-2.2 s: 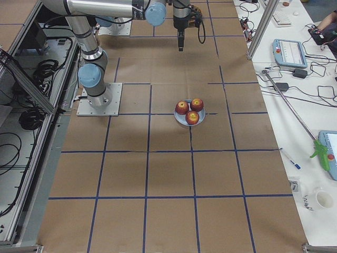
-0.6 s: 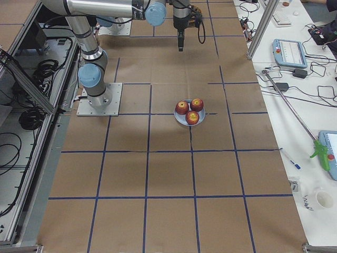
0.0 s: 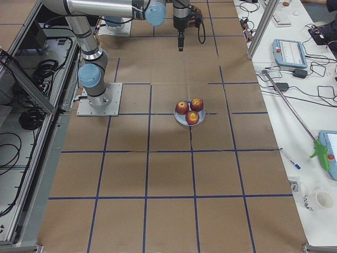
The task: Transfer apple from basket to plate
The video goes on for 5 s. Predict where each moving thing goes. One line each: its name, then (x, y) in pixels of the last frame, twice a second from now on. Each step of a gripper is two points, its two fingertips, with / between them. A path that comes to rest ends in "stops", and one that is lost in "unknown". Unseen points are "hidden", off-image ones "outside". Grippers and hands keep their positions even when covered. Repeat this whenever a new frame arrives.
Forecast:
red-yellow apple: hidden hidden hidden hidden hidden hidden hidden (180, 35) (184, 45) (186, 50) (186, 52)
robot's left gripper: outside/(179, 1) (188, 6)/(187, 12) (186, 13)/(185, 19) (184, 16)/(184, 21) (186, 14)/(186, 17) (185, 15)/(186, 18) (181, 25)/(181, 29) (178, 35)/(178, 39) (182, 46)/(182, 50) (183, 51)/(184, 55) (183, 54)/(184, 58)

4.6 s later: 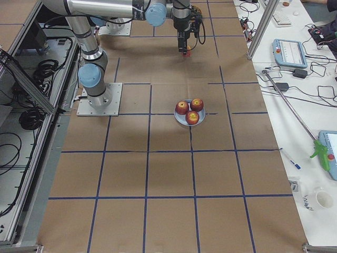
robot's left gripper: (183, 52)/(184, 57) (183, 54)/(184, 58) (184, 45)/(185, 52) (185, 30)/(187, 37) (181, 4)/(183, 11) outside stops
robot's right gripper: (181, 41)/(181, 52) (181, 41)/(181, 52) (181, 41)/(181, 51) (181, 41)/(181, 51) (181, 41)/(181, 51) (181, 41)/(181, 51) (185, 37)/(184, 47) (188, 37)/(187, 45) (190, 46)/(190, 54) (188, 52)/(188, 60) (186, 55)/(186, 60)

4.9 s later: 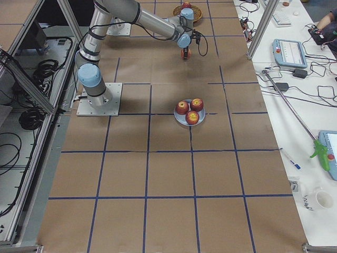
red-yellow apple: (186, 53) (190, 53) (192, 60) (192, 82) (192, 97) (191, 102) stops
robot's right gripper: (186, 55)/(185, 61) (189, 51)/(189, 55) (192, 63)/(193, 68) (190, 87)/(192, 93) (191, 100)/(192, 106) (189, 104)/(191, 110) (189, 101)/(192, 112) (191, 89)/(194, 101) (190, 61)/(193, 72) (184, 41)/(185, 51) (179, 38)/(179, 48)

